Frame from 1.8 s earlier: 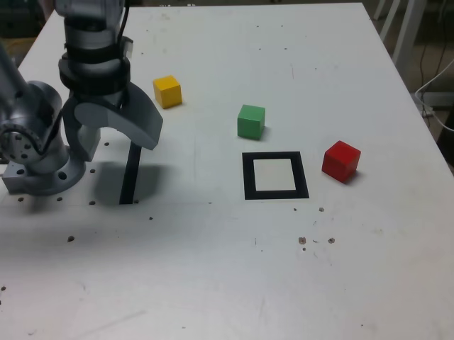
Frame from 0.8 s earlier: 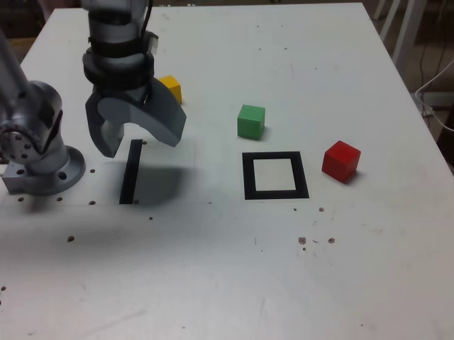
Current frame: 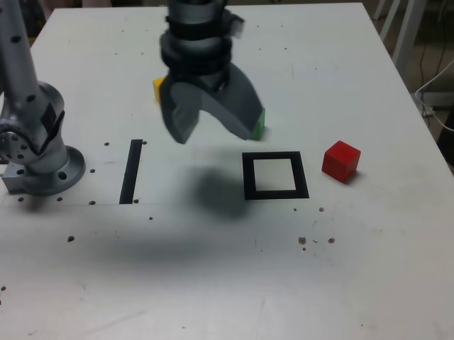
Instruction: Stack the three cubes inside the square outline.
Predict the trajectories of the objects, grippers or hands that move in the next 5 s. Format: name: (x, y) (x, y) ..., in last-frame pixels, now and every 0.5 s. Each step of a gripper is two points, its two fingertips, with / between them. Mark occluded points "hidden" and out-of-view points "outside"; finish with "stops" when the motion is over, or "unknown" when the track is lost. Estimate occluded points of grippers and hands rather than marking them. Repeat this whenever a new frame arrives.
red cube: (341, 161) (341, 161) (341, 161) (341, 161) (341, 161) (341, 161) (338, 161) (327, 159) (307, 150) (287, 146) (275, 155)
gripper: (252, 152)/(190, 135) (299, 156)/(238, 131) (332, 164)/(273, 135) (370, 182)/(312, 149) (378, 189)/(322, 157) (354, 185)/(323, 166) (336, 173)/(321, 163) (335, 175)/(319, 165) (313, 159)/(297, 152) (293, 162)/(275, 157) (282, 169)/(264, 165)

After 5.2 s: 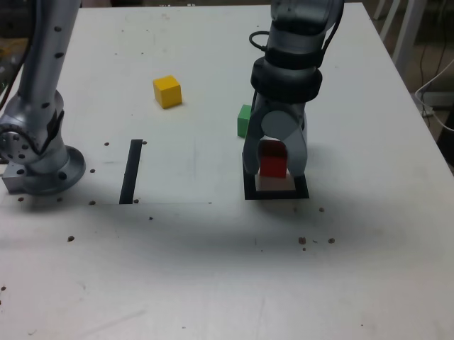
gripper: (282, 172)/(264, 169) (283, 176)/(265, 173) (307, 179)/(263, 171) (318, 184)/(257, 172) (281, 136)/(220, 131) (238, 103)/(181, 102) (205, 86)/(153, 86) (193, 100)/(145, 100) (178, 110)/(153, 110) (166, 110)/(152, 109) (166, 108)/(152, 108)

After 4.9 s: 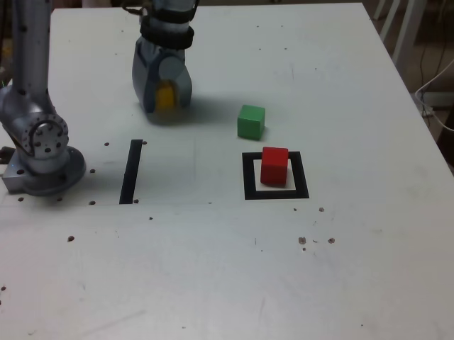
yellow cube: (164, 94) (178, 87) (207, 90) (233, 101) (255, 118) (270, 130) (274, 136) (277, 144) (277, 147) stops
gripper: (165, 109)/(152, 109) (181, 104)/(166, 103) (214, 104)/(197, 102) (239, 122)/(221, 119) (266, 146)/(247, 142) (275, 152)/(256, 148) (279, 157)/(261, 152) (280, 166)/(262, 160) (287, 170)/(263, 163) (312, 178)/(259, 161) (310, 159)/(249, 142)

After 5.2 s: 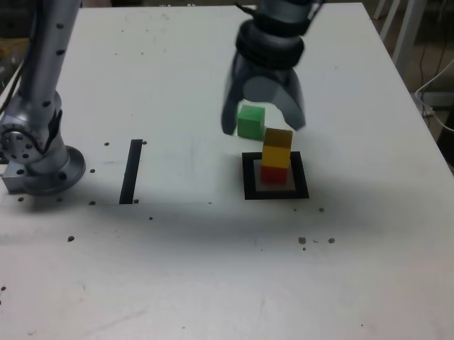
green cube: (251, 122) (251, 122) (251, 122) (247, 123) (242, 122) (240, 118) (247, 103) (261, 109) (275, 115) (277, 120) (276, 124)
gripper: (294, 141)/(235, 126) (273, 126)/(217, 113) (266, 137)/(217, 124) (254, 141)/(223, 132) (240, 138)/(226, 133) (241, 134)/(227, 130) (250, 117)/(235, 113) (269, 114)/(252, 110) (282, 133)/(265, 128) (280, 140)/(263, 135) (320, 153)/(257, 132)

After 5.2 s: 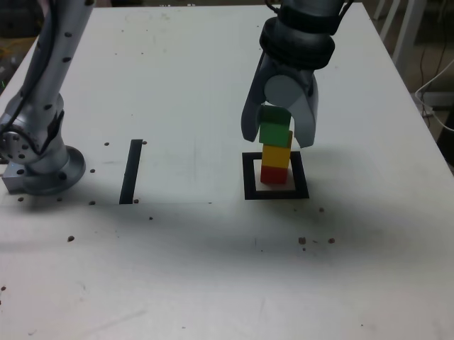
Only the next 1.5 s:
gripper: (320, 154)/(256, 132) (322, 135)/(255, 117) (270, 117)/(204, 99) (198, 123)/(133, 109)

